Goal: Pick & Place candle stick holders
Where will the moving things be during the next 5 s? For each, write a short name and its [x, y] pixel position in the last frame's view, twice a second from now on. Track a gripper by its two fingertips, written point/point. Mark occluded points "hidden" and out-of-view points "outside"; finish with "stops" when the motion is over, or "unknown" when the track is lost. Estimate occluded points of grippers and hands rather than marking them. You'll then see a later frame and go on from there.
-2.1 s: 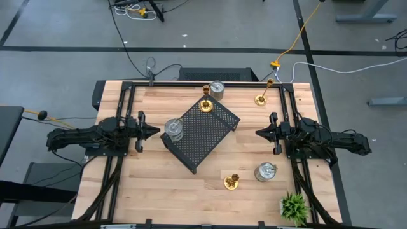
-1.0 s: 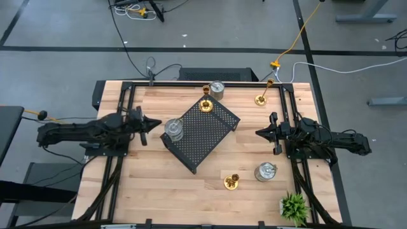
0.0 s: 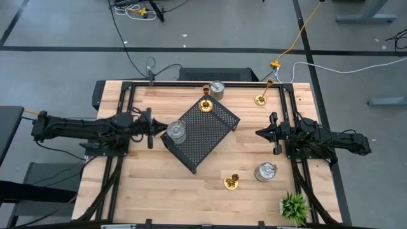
robot's left gripper: [170, 126]/[170, 126] [170, 128]/[170, 128] [170, 129]/[170, 129] [170, 129]/[170, 129] [165, 128]/[165, 128] [162, 134]/[162, 134] [160, 137]/[160, 137] stops

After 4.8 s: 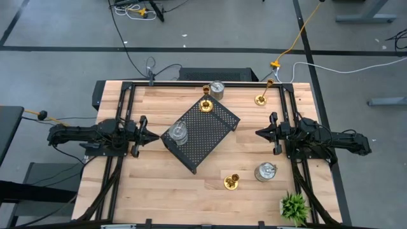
robot's right gripper: [256, 133]/[256, 132] [256, 133]/[256, 132] [256, 133]/[256, 132] [258, 130]/[258, 129] [264, 121]/[264, 121] [264, 115]/[264, 115] [263, 110]/[263, 110] [260, 111]/[260, 110] [260, 107]/[260, 107] [259, 99]/[259, 99] [254, 88]/[255, 88]

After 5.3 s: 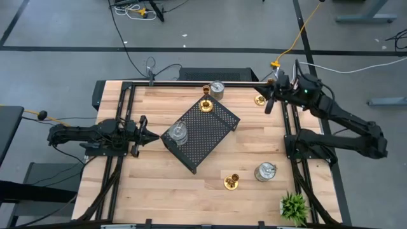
robot's right gripper: [253, 85]/[253, 85] [248, 74]/[249, 73] [241, 80]/[244, 76] [239, 81]/[244, 74] [233, 85]/[239, 78] [229, 93]/[237, 82] [226, 91]/[234, 80] [225, 84]/[235, 75] [226, 85]/[234, 75] [222, 87]/[230, 77] [219, 92]/[225, 81]

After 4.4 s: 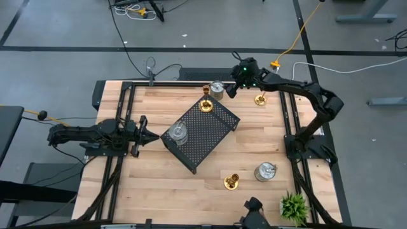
robot's right gripper: [223, 87]/[231, 77] [219, 91]/[225, 81] [217, 94]/[223, 83] [216, 92]/[222, 80] [214, 93]/[220, 82] [214, 92]/[220, 80] [215, 90]/[222, 80] [214, 89]/[222, 79] [215, 85]/[224, 76] [213, 87]/[222, 78] [213, 89]/[221, 79]

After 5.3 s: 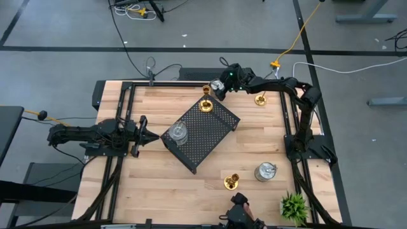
glass jar candle holder: [217, 89] [217, 89] [217, 89] [217, 88] [218, 85] [222, 77] [227, 72] [234, 71] [240, 77] [240, 91] [236, 109]
robot's right gripper: [213, 91]/[221, 81] [213, 90]/[220, 80] [212, 90]/[220, 80] [213, 90]/[219, 81] [214, 85]/[222, 75] [218, 79]/[226, 69] [224, 73]/[232, 62] [229, 73]/[238, 62] [237, 79]/[245, 67] [237, 94]/[243, 81] [234, 112]/[236, 96]

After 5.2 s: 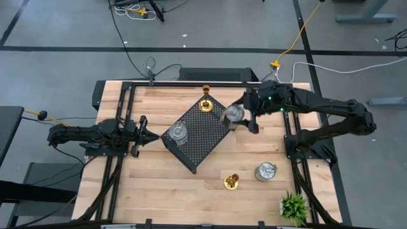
glass jar candle holder: [233, 117] [224, 134] [210, 142] [201, 152] [198, 153] [196, 150] stops
robot's right gripper: [233, 122]/[233, 105] [225, 140]/[222, 123] [211, 151]/[207, 133] [202, 161]/[198, 143] [197, 158]/[195, 140] [196, 157]/[194, 140] [195, 156]/[193, 138] [195, 156]/[193, 138] [195, 156]/[193, 137] [195, 154]/[193, 134] [204, 154]/[201, 135]

